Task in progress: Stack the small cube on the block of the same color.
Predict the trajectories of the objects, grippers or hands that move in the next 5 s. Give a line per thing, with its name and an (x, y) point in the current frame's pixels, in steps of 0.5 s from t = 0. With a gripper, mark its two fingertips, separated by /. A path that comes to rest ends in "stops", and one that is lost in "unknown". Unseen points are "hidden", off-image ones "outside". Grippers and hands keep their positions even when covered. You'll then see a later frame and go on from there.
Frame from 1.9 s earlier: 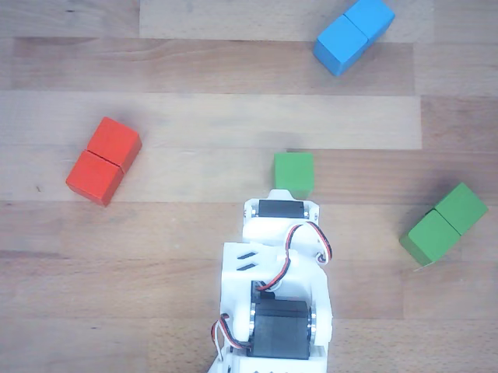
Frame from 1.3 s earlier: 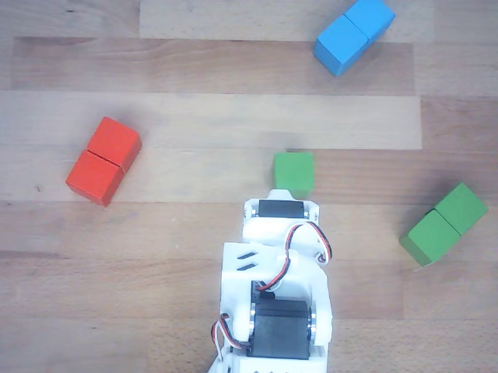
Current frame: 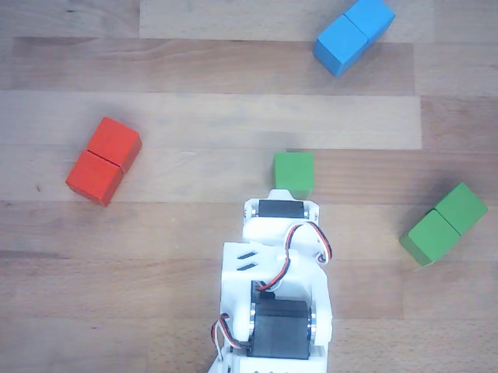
white robot gripper: (280, 192)/(279, 204) (280, 192)/(279, 204) (282, 192)/(281, 203) (289, 178)/(288, 190) (298, 150)/(297, 161) (301, 137)/(300, 153) (300, 137)/(297, 175) (300, 129)/(295, 188) (300, 126)/(294, 190) (300, 124)/(294, 190) (299, 127)/(294, 195)

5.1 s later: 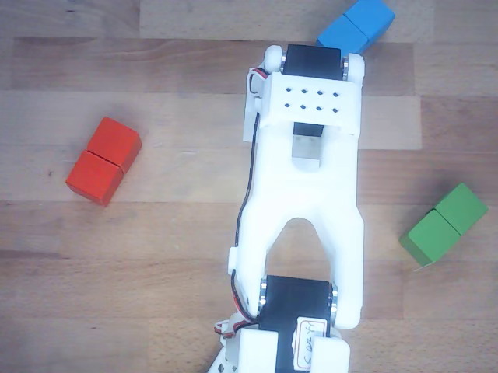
white robot gripper: (299, 128)/(293, 196) (299, 129)/(293, 196) (297, 137)/(293, 196) (296, 155)/(293, 195) (302, 152)/(298, 191) (307, 148)/(303, 188) (338, 135)/(329, 175) (398, 155)/(381, 192) (450, 183)/(424, 215) (469, 196)/(440, 226) (471, 194)/(442, 224)

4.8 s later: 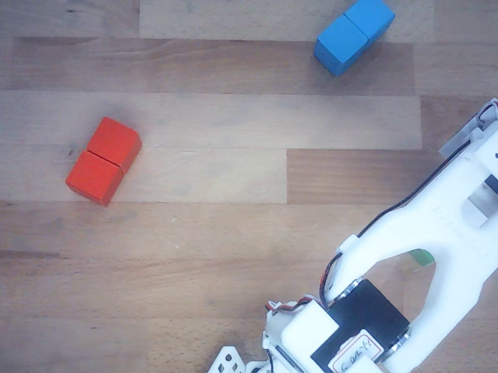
white robot gripper: (470, 195)/(441, 224) (473, 193)/(443, 223) (476, 191)/(444, 223) (472, 173)/(434, 217) (453, 143)/(410, 206) (382, 91)/(351, 186) (325, 67)/(310, 178) (301, 74)/(292, 184) (299, 109)/(289, 200) (291, 147)/(285, 205) (285, 179)/(283, 203)

